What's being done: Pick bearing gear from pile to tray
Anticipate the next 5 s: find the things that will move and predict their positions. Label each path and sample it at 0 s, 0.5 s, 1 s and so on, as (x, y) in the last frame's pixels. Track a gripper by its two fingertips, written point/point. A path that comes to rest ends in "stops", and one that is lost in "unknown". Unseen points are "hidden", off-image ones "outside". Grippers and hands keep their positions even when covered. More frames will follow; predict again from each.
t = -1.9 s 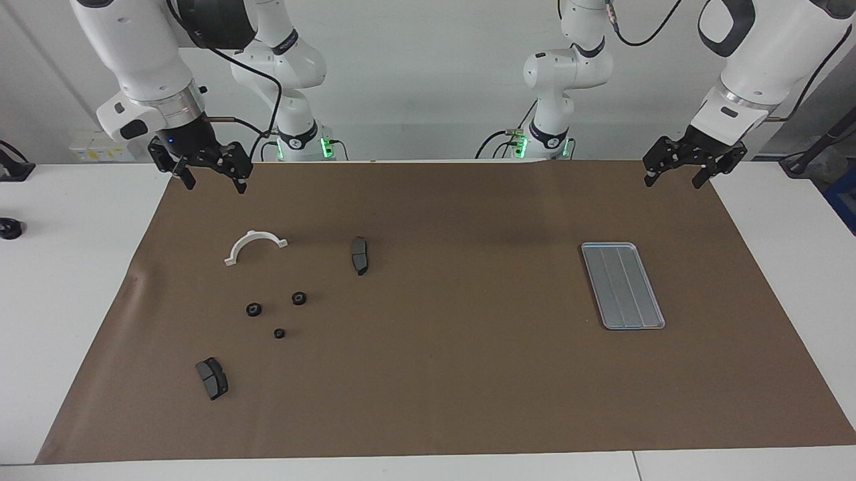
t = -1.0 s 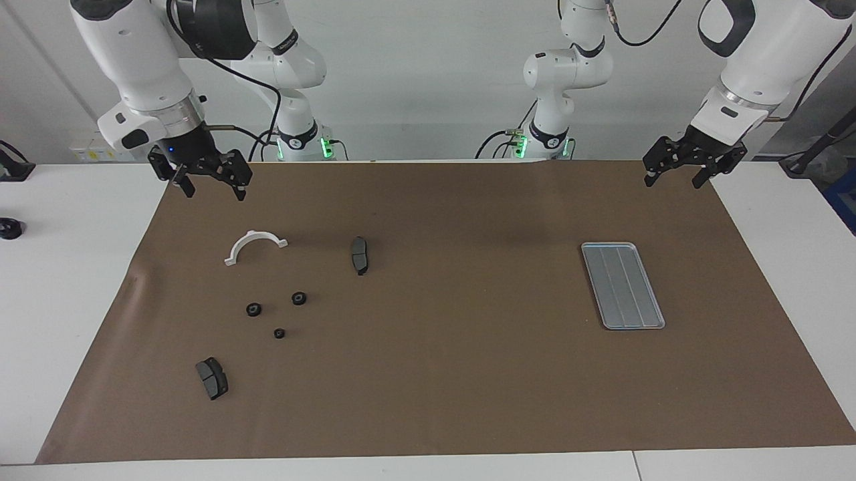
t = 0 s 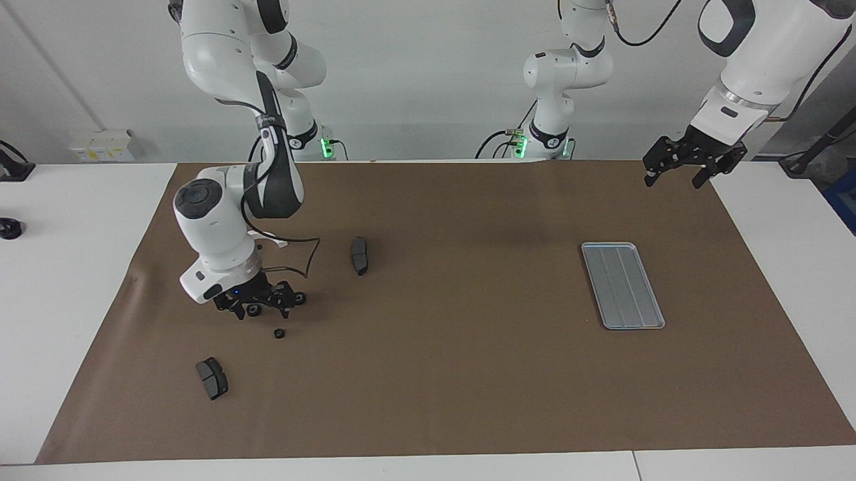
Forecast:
small black bearing gear: (280, 333) (280, 333) (280, 333) (280, 333) (283, 332) (322, 327) (392, 315) (448, 318) (455, 322) stops
robot's left gripper: (651, 182)/(696, 184) (651, 182)/(696, 184) (651, 182)/(696, 184) (651, 182)/(696, 184) (651, 182)/(696, 184) (651, 182)/(696, 184) (651, 182)/(696, 184) (651, 182)/(696, 184) (651, 182)/(696, 184) (653, 183)/(697, 184) (613, 200)/(659, 203)
robot's right gripper: (243, 316)/(284, 315) (261, 331)/(293, 330) (269, 332)/(287, 330) (270, 330)/(288, 328) (276, 330)/(284, 329) (283, 331)/(292, 331) (387, 311)/(395, 311) (452, 313)/(461, 314) (452, 319)/(460, 320) (437, 320)/(461, 322) (342, 315)/(386, 319)

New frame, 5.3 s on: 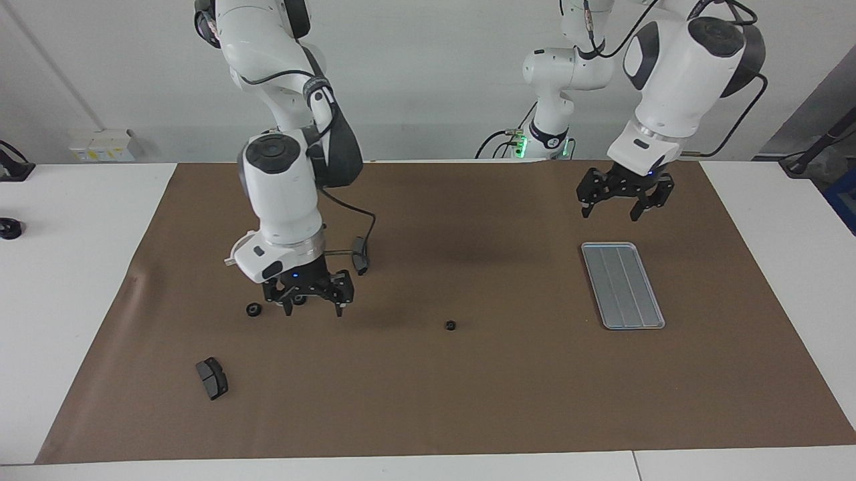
small black bearing gear: (451, 325) (451, 325) (451, 325) (451, 325) (451, 325) (454, 326) (480, 315) (535, 295) (593, 280) (614, 274) (612, 282)
black bearing gear: (253, 309) (253, 309) (253, 309) (253, 309) (253, 309) (254, 309) (304, 303) (369, 303) (420, 318) (436, 325) (437, 328)
robot's left gripper: (570, 227)/(614, 229) (506, 271)/(547, 273) (458, 309)/(497, 310) (439, 326)/(476, 327) (442, 331)/(467, 332) (453, 334)/(461, 334) (473, 326)/(482, 326) (541, 298)/(550, 297) (607, 280)/(615, 280) (610, 277)/(617, 278) (606, 275)/(630, 276)
robot's right gripper: (265, 313)/(312, 311) (226, 313)/(268, 300) (230, 309)/(268, 296) (242, 311)/(268, 303) (245, 312)/(266, 305) (248, 312)/(262, 308) (286, 307)/(301, 304) (376, 305)/(390, 304) (429, 325)/(443, 325) (431, 327)/(445, 326) (399, 329)/(438, 329)

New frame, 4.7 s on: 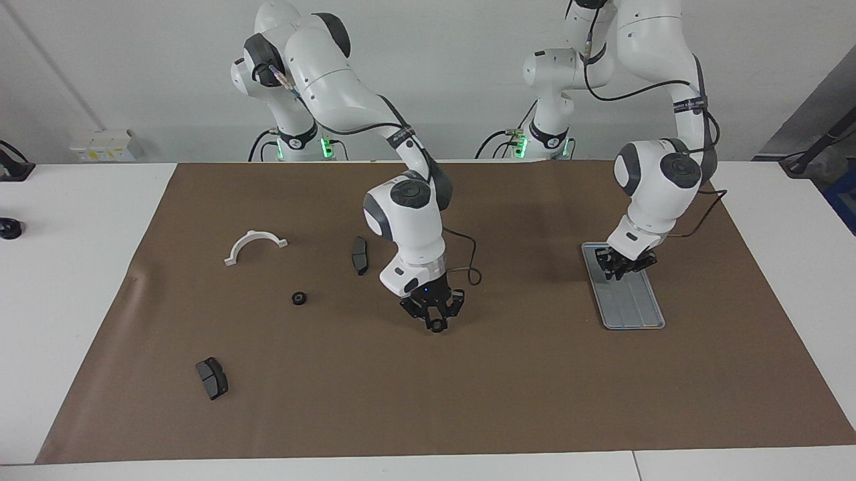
robot's left gripper: (609, 277)/(618, 277) (602, 274)/(636, 275) (584, 275)/(624, 277) (521, 277)/(561, 277) (462, 294)/(502, 294) (443, 312)/(482, 312) (429, 328)/(468, 328) (426, 334)/(464, 335) (429, 335)/(457, 336) (424, 332)/(451, 333) (430, 333)/(444, 334)
robot's right gripper: (427, 326)/(450, 325) (367, 325)/(409, 328) (282, 303)/(327, 301) (268, 306)/(308, 300) (277, 305)/(309, 300) (284, 304)/(308, 300) (287, 302)/(309, 298) (288, 301)/(309, 298) (293, 301)/(307, 298) (291, 303)/(306, 301) (306, 299)/(321, 299)

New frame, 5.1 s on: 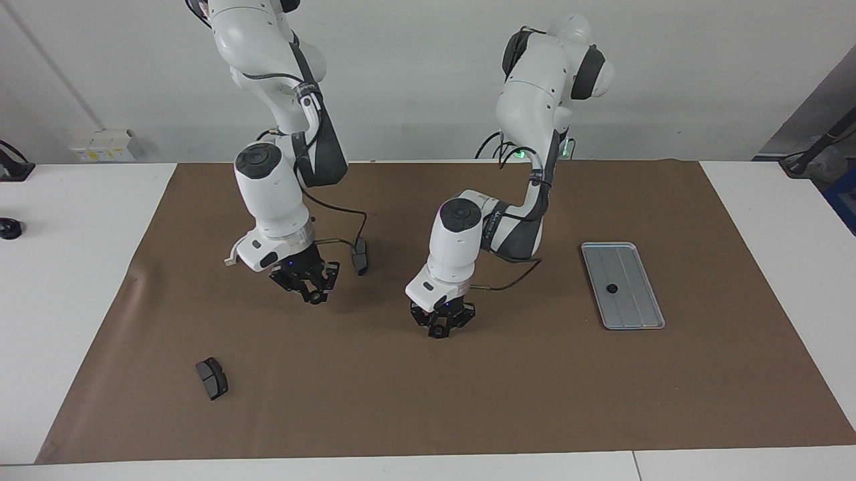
black bearing gear: (437, 330) (463, 328) (541, 304) (616, 280) (627, 273) stops
black bearing gear: (316, 297) (326, 295) (404, 303) (449, 314) stops
robot's left gripper: (431, 334)/(445, 334) (465, 329)/(480, 329) (552, 302)/(566, 301) (614, 285)/(627, 285) (625, 277)/(638, 276) (621, 273)/(646, 271) (613, 276)/(649, 275) (548, 273)/(587, 279) (485, 274)/(523, 281) (442, 297)/(479, 305) (440, 307)/(477, 315)
robot's right gripper: (309, 299)/(324, 298) (325, 299)/(340, 298) (414, 309)/(429, 309) (442, 318)/(456, 318) (421, 320)/(457, 321) (326, 308)/(368, 315) (241, 273)/(287, 280) (199, 211)/(246, 220) (181, 196)/(230, 200) (171, 194)/(218, 199) (174, 194)/(222, 198)

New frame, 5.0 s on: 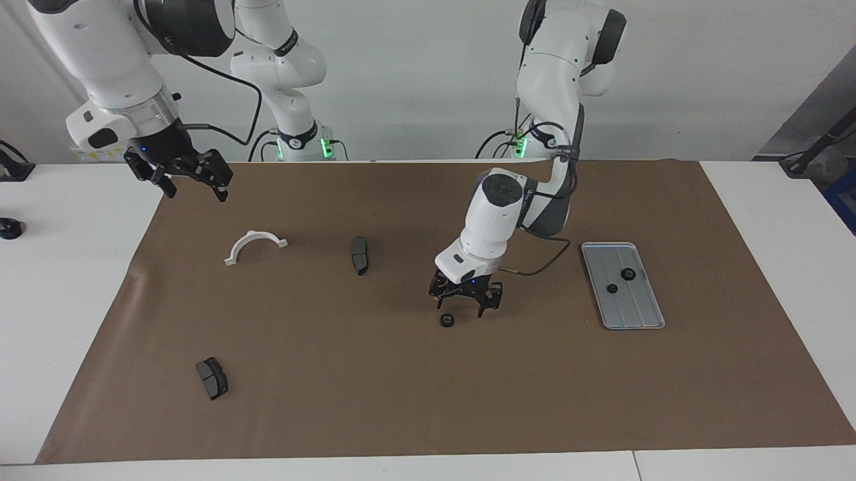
black bearing gear: (447, 319) (447, 319) (447, 319) (447, 319) (453, 316) (515, 297) (586, 285) (615, 288) (633, 303) stops
robot's left gripper: (440, 307)/(477, 315) (432, 314)/(468, 322) (436, 319)/(458, 325) (438, 323)/(452, 328) (447, 318)/(460, 322) (507, 301)/(522, 304) (583, 289)/(597, 290) (624, 294)/(638, 294) (632, 309)/(646, 308) (623, 308)/(656, 306) (616, 279)/(654, 280)

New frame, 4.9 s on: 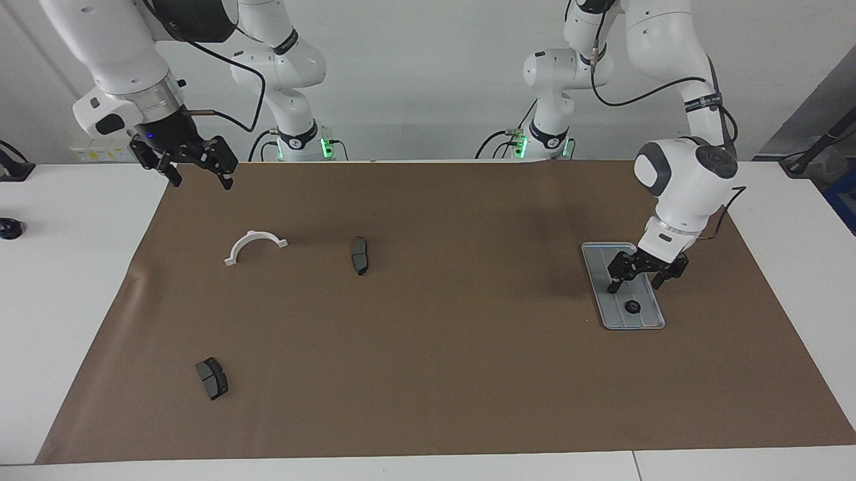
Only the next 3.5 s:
robot's left gripper: (618, 288)/(655, 287) (609, 258)/(649, 260) (593, 228)/(635, 229) (633, 190)/(679, 188) (648, 161)/(694, 159) (644, 167)/(690, 167) stops

